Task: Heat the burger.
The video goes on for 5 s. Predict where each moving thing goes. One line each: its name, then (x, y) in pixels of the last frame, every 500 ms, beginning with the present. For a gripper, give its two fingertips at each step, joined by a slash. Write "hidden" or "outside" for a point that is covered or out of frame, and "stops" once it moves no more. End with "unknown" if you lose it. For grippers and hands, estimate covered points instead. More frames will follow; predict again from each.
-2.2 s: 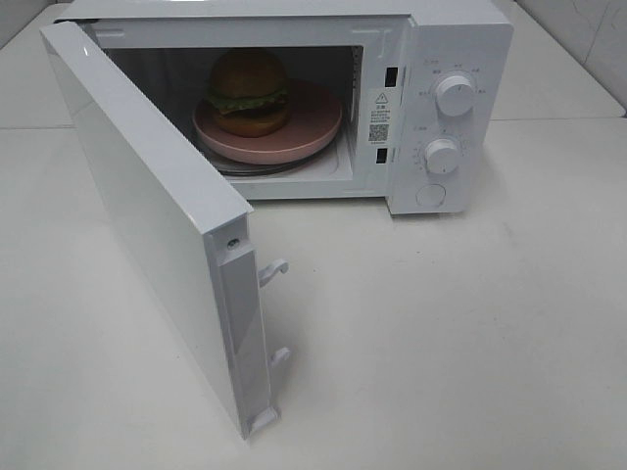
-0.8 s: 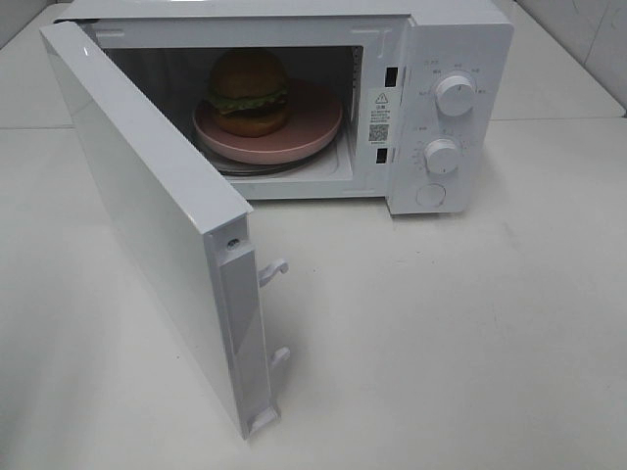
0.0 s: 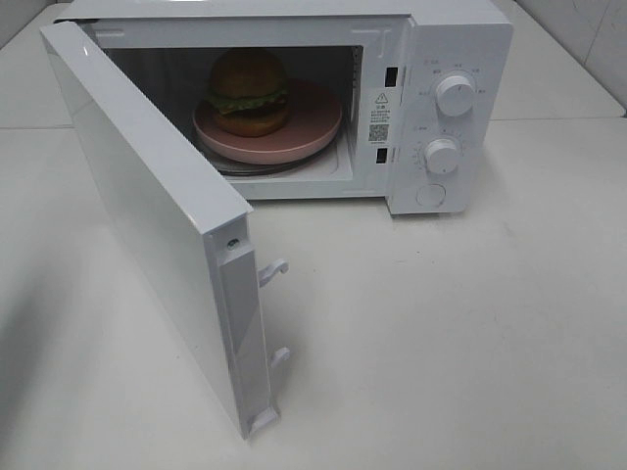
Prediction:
white microwave door: (159, 213) (159, 213) (159, 213) (159, 213) (181, 199) (217, 155) (235, 127) stops
left gripper: outside outside outside (41, 150)/(46, 162) (85, 148)/(90, 160) (135, 149)/(139, 161) (181, 141)/(185, 153) (225, 130)/(229, 141) (279, 129)/(282, 140) (332, 129)/(335, 139) (363, 120)/(366, 130)

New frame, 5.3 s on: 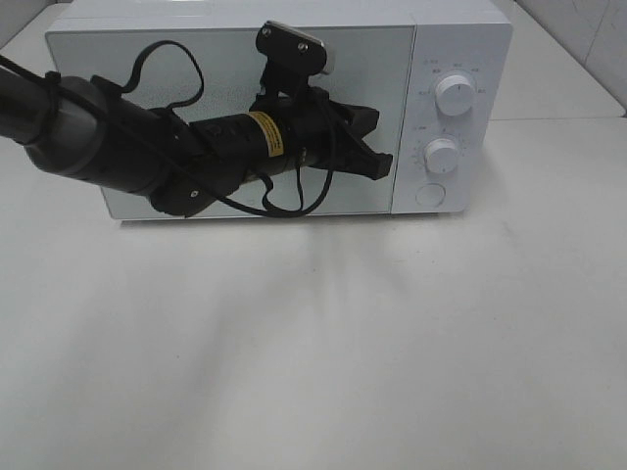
left gripper: (373, 112)/(376, 122) (377, 106)/(394, 124) (344, 271)/(388, 233) outside outside outside outside outside outside outside outside

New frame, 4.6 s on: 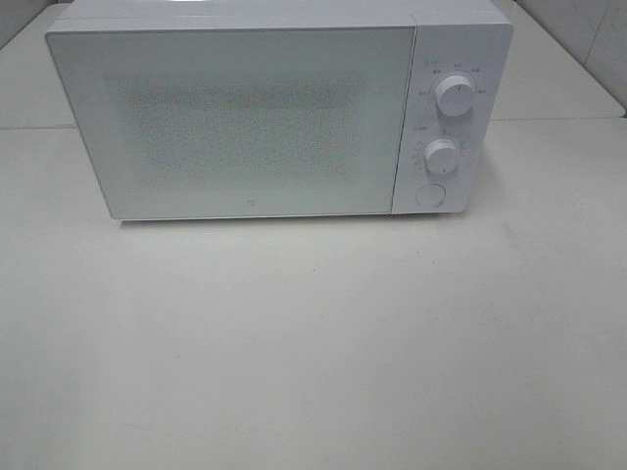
right gripper: outside outside outside outside outside outside outside outside (542, 89)/(607, 81) (477, 122)/(566, 115) (449, 146)/(537, 146)

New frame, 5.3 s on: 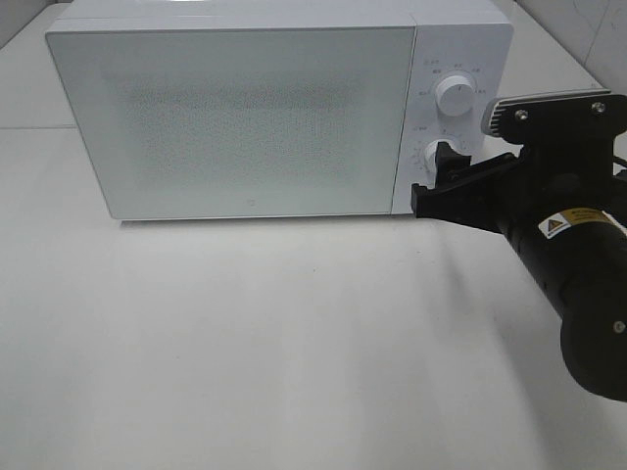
right gripper: (442, 150)/(529, 153) (429, 168)/(513, 169) (419, 160)/(492, 161) (414, 158)/(485, 159) (410, 157)/(478, 157) (415, 156)/(469, 156) (423, 155)/(461, 156) (426, 149)/(458, 161) (436, 142)/(449, 170) (442, 139)/(441, 172) (443, 139)/(440, 172)

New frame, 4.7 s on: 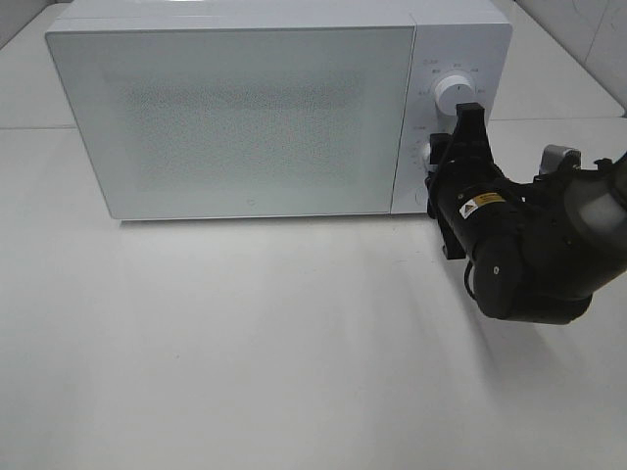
right gripper: (443, 139)/(440, 172) (443, 139)/(440, 172) (434, 136)/(430, 191) (437, 141)/(438, 201) (426, 185)/(443, 211) (416, 229)/(448, 222) (409, 256)/(451, 228) outside outside outside outside

